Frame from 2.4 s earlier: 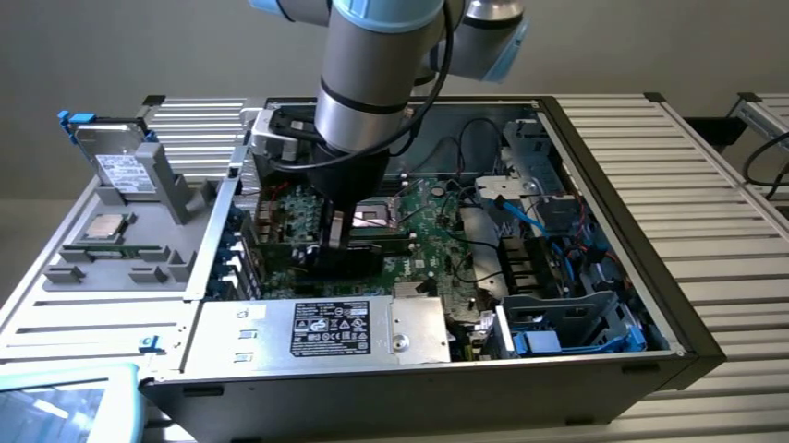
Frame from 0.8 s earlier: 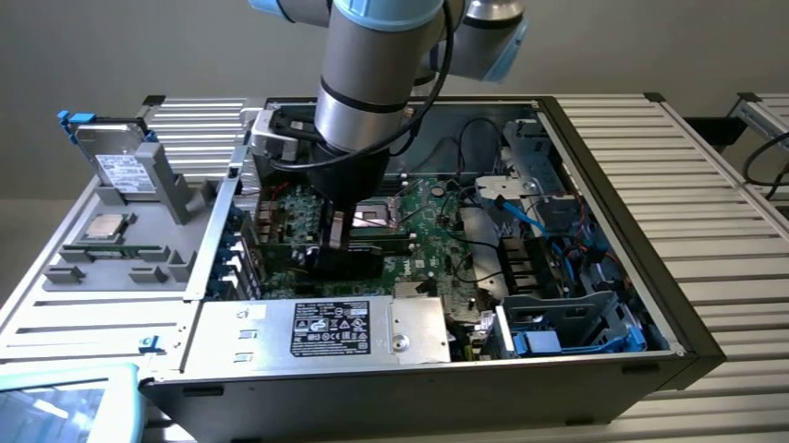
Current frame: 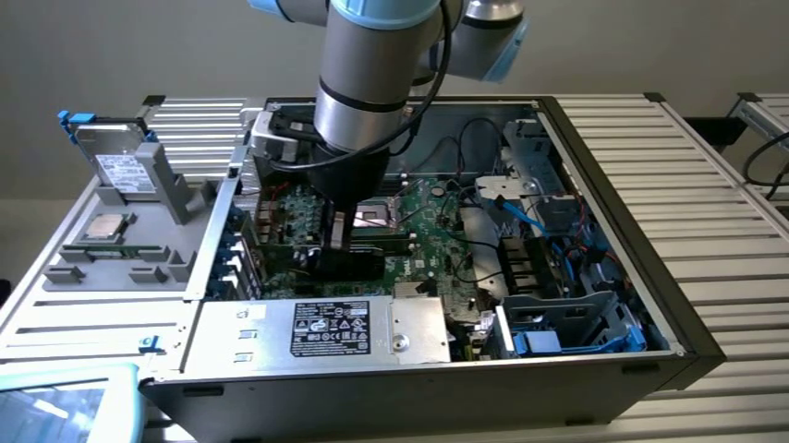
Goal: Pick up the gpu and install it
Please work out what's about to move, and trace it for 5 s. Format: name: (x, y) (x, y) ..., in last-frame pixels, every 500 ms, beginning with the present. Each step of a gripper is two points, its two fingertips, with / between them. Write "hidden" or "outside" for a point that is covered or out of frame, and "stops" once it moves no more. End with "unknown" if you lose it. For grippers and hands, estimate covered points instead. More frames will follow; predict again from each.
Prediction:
black graphics card: (328, 262) (328, 260) (328, 258) (328, 256) (328, 253) (330, 252) (333, 250) (335, 248) stops
gripper: (329, 255)/(328, 266) (329, 254)/(328, 265) (329, 253)/(328, 264) (328, 249)/(327, 260) (328, 247)/(327, 258) (330, 246)/(329, 257) (332, 244)/(331, 255) (336, 240)/(335, 251) stops

